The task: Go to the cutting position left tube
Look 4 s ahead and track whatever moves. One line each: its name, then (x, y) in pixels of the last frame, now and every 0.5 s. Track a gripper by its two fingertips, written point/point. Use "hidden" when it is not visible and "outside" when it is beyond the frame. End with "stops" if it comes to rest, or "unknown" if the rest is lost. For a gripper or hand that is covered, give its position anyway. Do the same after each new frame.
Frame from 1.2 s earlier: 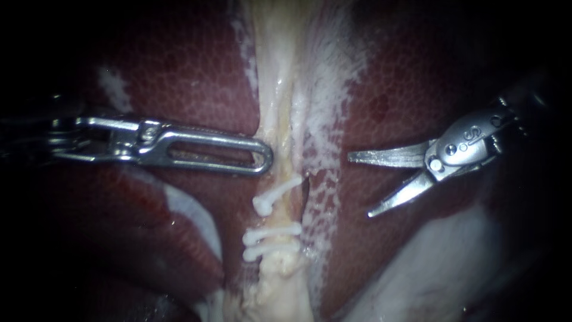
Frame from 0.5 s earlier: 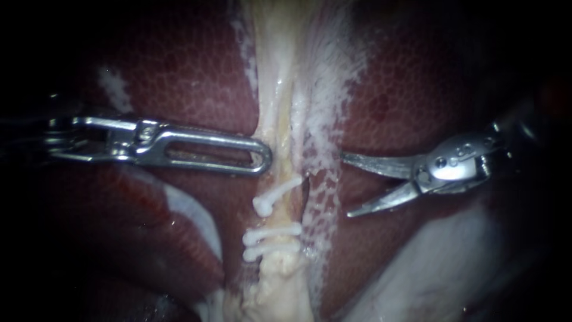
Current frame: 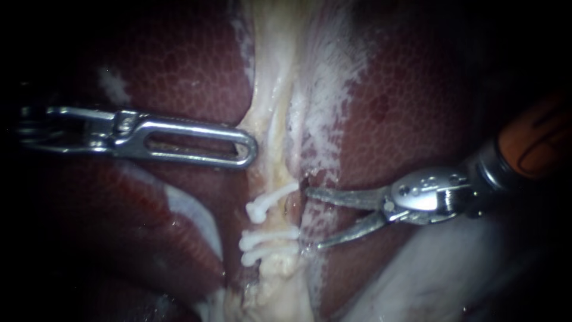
pale yellowish tissue tube: (273, 177) (263, 179) (252, 180) (250, 181) stops
white surgical clip: (270, 201) (260, 204) (250, 207) (248, 207) stops
white surgical clip: (267, 238) (260, 240) (253, 242) (252, 242) stops
white surgical clip: (269, 252) (263, 254) (257, 255) (255, 256) stops
left gripper: (257, 149)/(255, 153) (242, 150)/(240, 153) (227, 150)/(225, 154) stops
right gripper: (307, 191)/(310, 248) (289, 198)/(294, 251) (271, 204)/(278, 255) (268, 206)/(266, 255) (266, 208)/(256, 255) (261, 213)/(247, 259) (256, 216)/(239, 260) (253, 216)/(236, 253) (251, 217)/(234, 248)

